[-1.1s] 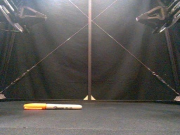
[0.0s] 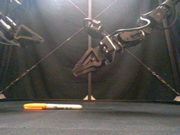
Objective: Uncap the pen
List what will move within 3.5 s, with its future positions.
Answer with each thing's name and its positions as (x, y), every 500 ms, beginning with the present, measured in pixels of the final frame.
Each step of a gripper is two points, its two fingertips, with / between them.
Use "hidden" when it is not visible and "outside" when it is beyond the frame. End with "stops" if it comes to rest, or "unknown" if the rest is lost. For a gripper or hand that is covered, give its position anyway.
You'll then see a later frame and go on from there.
marker pen with orange cap: (53, 107) (53, 107) (53, 107) (56, 90) (60, 70) (63, 52) (65, 45) (67, 45)
robot's left gripper: (36, 36)/(36, 36) (36, 36)/(36, 36) (36, 37)/(36, 36) (36, 37)/(36, 36) (45, 37)/(37, 27) (47, 38)/(41, 27) (55, 42)/(51, 32) (55, 42)/(53, 37)
robot's right gripper: (78, 62)/(79, 67) (74, 80)/(75, 83) (72, 94)/(74, 95) (74, 96)/(75, 96) (77, 65)/(77, 67) (78, 47)/(78, 50) (78, 43)/(78, 46) (80, 42)/(80, 45)

